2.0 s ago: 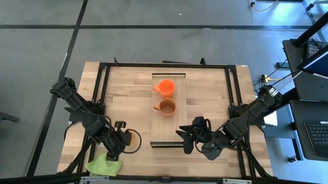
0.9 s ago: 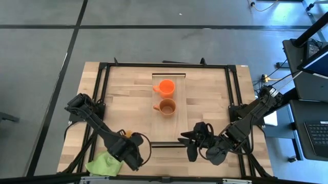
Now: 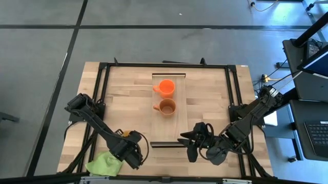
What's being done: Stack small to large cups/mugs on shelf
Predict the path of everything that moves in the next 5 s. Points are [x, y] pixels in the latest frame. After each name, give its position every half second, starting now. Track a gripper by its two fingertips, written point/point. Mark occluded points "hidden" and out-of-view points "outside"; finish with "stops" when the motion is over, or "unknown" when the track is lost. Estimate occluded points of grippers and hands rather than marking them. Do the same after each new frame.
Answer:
white mug with yellow interior: [128, 139] [128, 139] [127, 139] [124, 141] [136, 135] [149, 130] [157, 125] [161, 125] [164, 128] stops
robot's left gripper: [130, 145]/[131, 146] [129, 144]/[130, 146] [129, 145]/[129, 145] [126, 148]/[126, 148] [133, 144]/[133, 144] [147, 138]/[147, 138] [156, 131]/[156, 131] [160, 133]/[160, 134] [161, 138]/[161, 138] [163, 135]/[163, 136] [162, 136]/[162, 136]
robot's right gripper: [178, 140]/[181, 135] [178, 140]/[181, 135] [178, 140]/[181, 135] [178, 138]/[181, 134] [178, 135]/[181, 131] [190, 112]/[194, 110] [189, 109]/[193, 106] [191, 102]/[195, 101] [190, 102]/[195, 101] stops

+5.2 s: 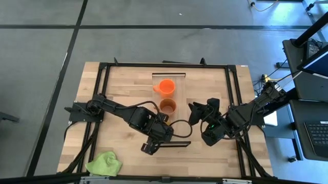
robot's left gripper: [162, 137]/[162, 137] [164, 136]/[163, 137] [163, 135]/[162, 137] [163, 134]/[162, 136] [163, 133]/[162, 136] [163, 135]/[162, 137] [162, 136]/[161, 138] [161, 131]/[161, 134] [155, 127]/[155, 130] [140, 127]/[138, 131] [118, 118]/[116, 122]
robot's right gripper: [189, 104]/[193, 103] [189, 104]/[194, 103] [189, 104]/[194, 103] [189, 105]/[194, 103] [190, 105]/[194, 104] [190, 105]/[194, 104] [188, 110]/[192, 109] [188, 111]/[192, 110] [183, 122]/[187, 119] [193, 128]/[194, 119] [196, 134]/[195, 126]

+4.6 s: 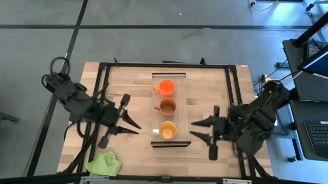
robot's left gripper: [141, 128]/[139, 132] [115, 110]/[113, 113] [98, 102]/[95, 105] [98, 112]/[96, 115] [113, 111]/[111, 113] [128, 102]/[128, 104] stops
robot's right gripper: [190, 131]/[192, 123] [204, 123]/[203, 116] [223, 117]/[220, 112] [234, 129]/[229, 122] [227, 126]/[223, 119] [213, 126]/[211, 120] [208, 127]/[207, 121] stops

